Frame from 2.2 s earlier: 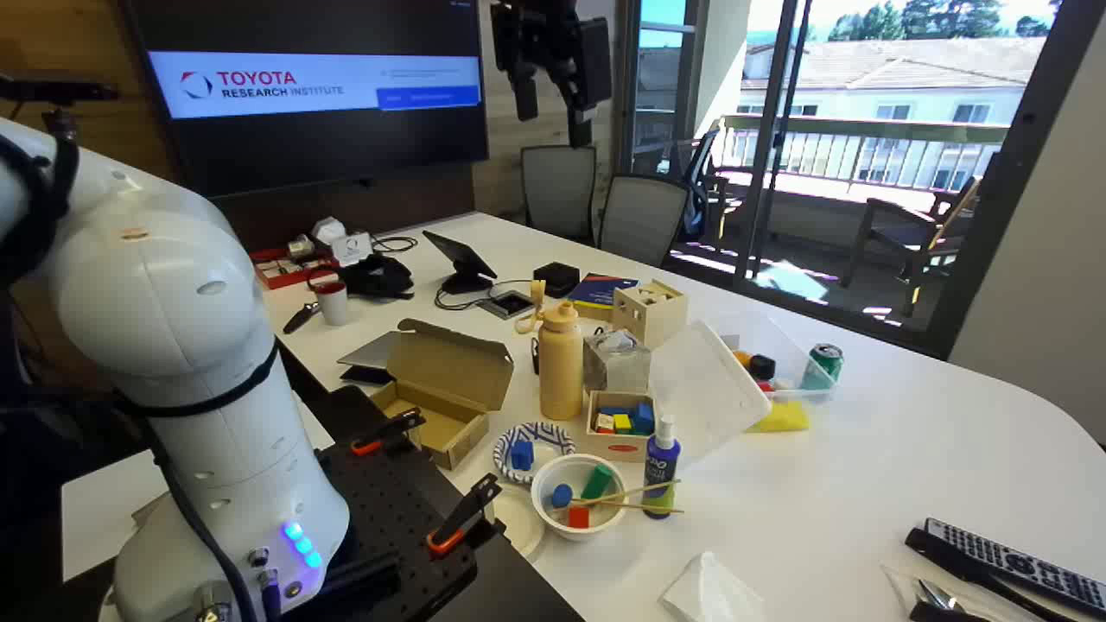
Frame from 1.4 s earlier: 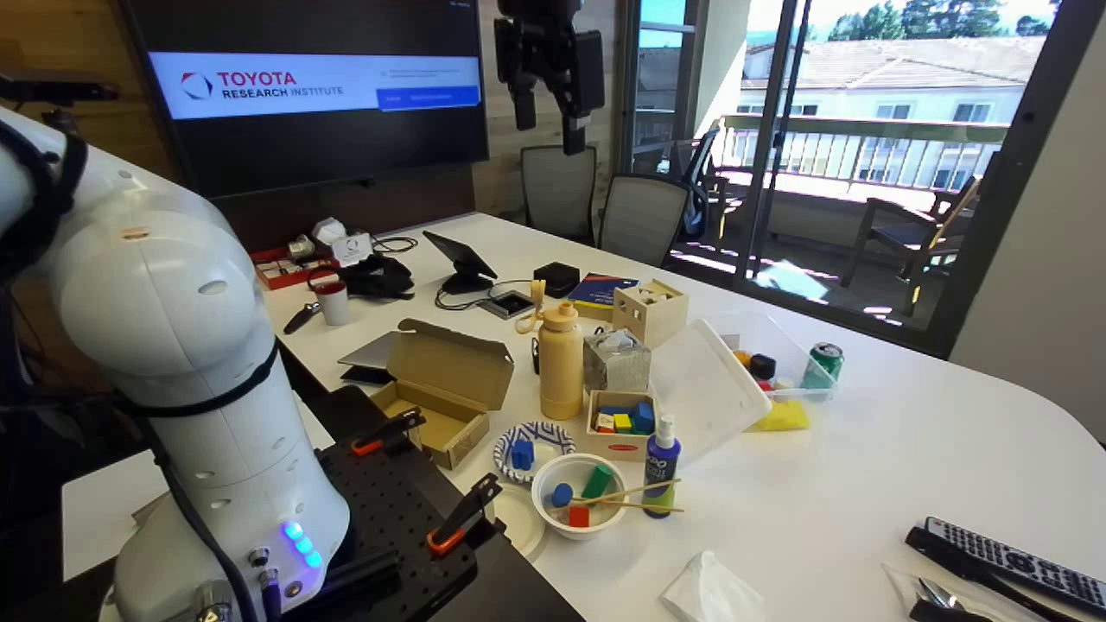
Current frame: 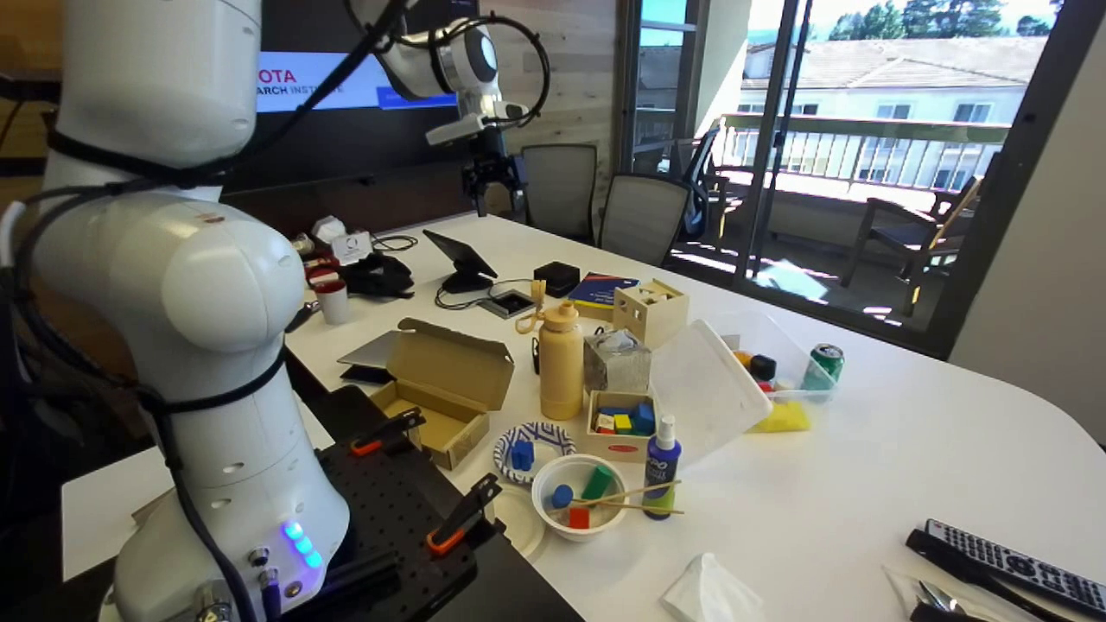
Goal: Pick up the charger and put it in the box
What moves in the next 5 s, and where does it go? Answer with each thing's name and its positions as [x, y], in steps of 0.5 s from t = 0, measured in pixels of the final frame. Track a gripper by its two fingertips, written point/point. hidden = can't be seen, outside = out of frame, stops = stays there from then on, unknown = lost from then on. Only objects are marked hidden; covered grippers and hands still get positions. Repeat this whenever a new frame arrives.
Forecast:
gripper: [516, 211]/[484, 216] [535, 279]/[509, 284] [557, 294]/[534, 298] [554, 297]/[531, 301] [553, 313]/[530, 317] [557, 332]/[534, 337] [560, 340]/[538, 345] [567, 338]/[547, 342] [569, 328]/[550, 332] [572, 342]/[554, 347] [571, 353]/[556, 357]

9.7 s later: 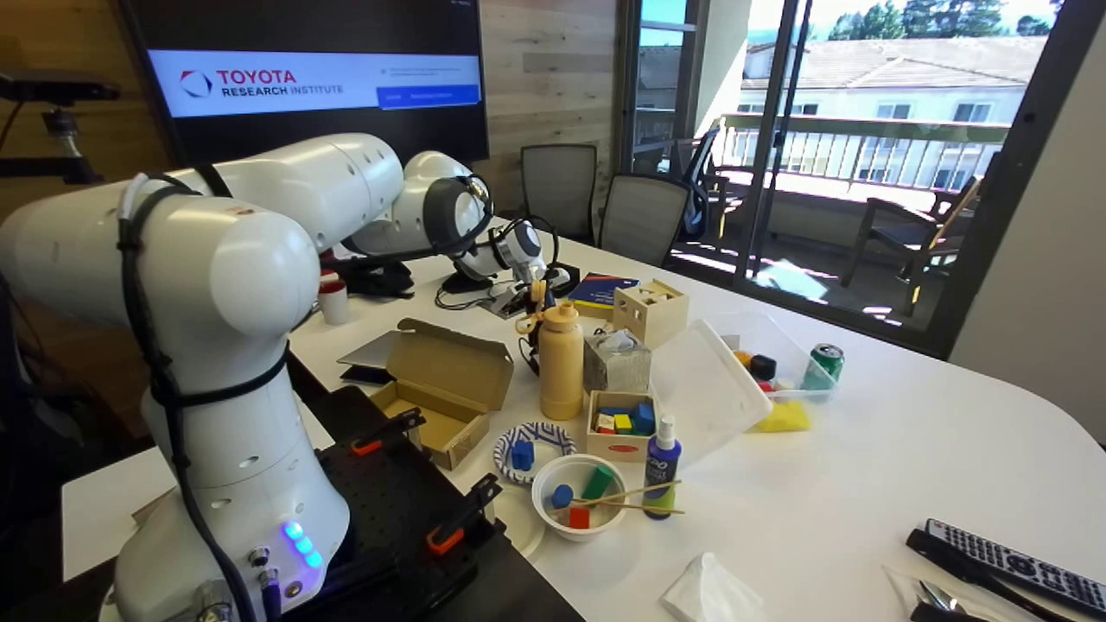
black charger with cable: [555, 349] [553, 349] [553, 349] [554, 348] [555, 347] [551, 336] [547, 323] [524, 291] [475, 246] [435, 210] [399, 204]
gripper: [564, 352]/[547, 360] [560, 357]/[544, 361] [560, 360]/[544, 364] [559, 365]/[546, 368] [556, 370]/[549, 372] [557, 367]/[550, 368] [553, 339]/[546, 340] [529, 287]/[521, 289] [473, 246]/[465, 250] [430, 207]/[425, 212] [381, 198]/[380, 204]

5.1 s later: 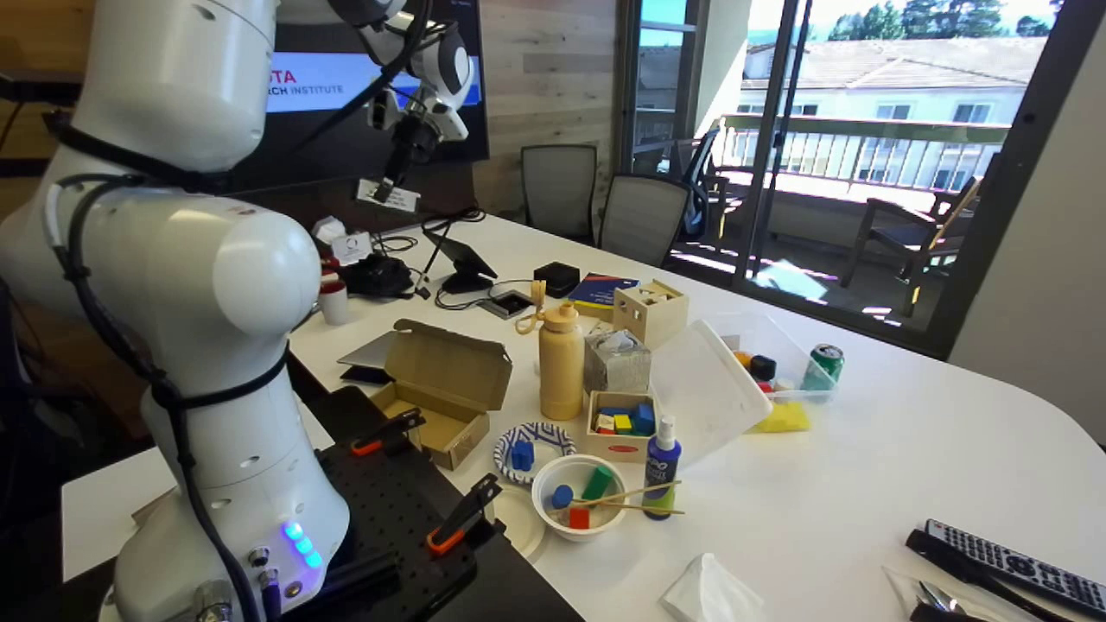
black charger with cable: [394, 204] [383, 265] [373, 325] [389, 343] [405, 350] [407, 363] [405, 378] [400, 391] [398, 402] [400, 408] [405, 413]
gripper: [380, 202]/[379, 209] [375, 263]/[375, 267] [356, 325]/[357, 327] [373, 344]/[376, 343] [393, 347]/[395, 344] [396, 362]/[398, 358] [390, 376]/[392, 372] [381, 389]/[384, 386] [371, 400]/[376, 398] [376, 406]/[383, 405] [389, 403]/[404, 400]

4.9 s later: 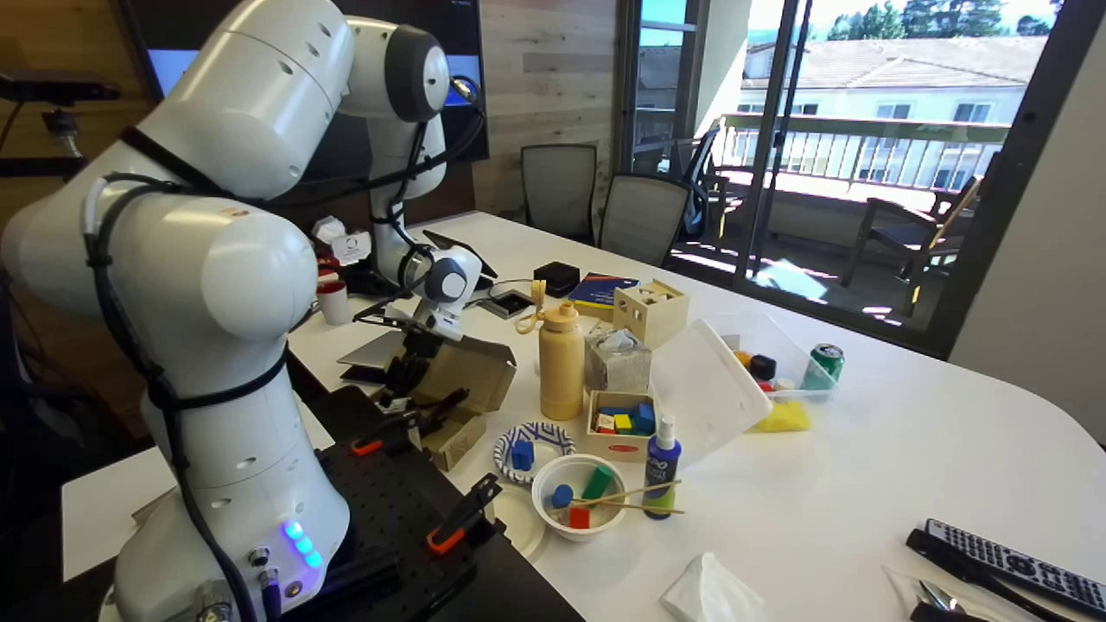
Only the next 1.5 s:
gripper: [387, 405]/[399, 402] [407, 383]/[423, 379] [425, 329]/[435, 326] [442, 281]/[449, 283]

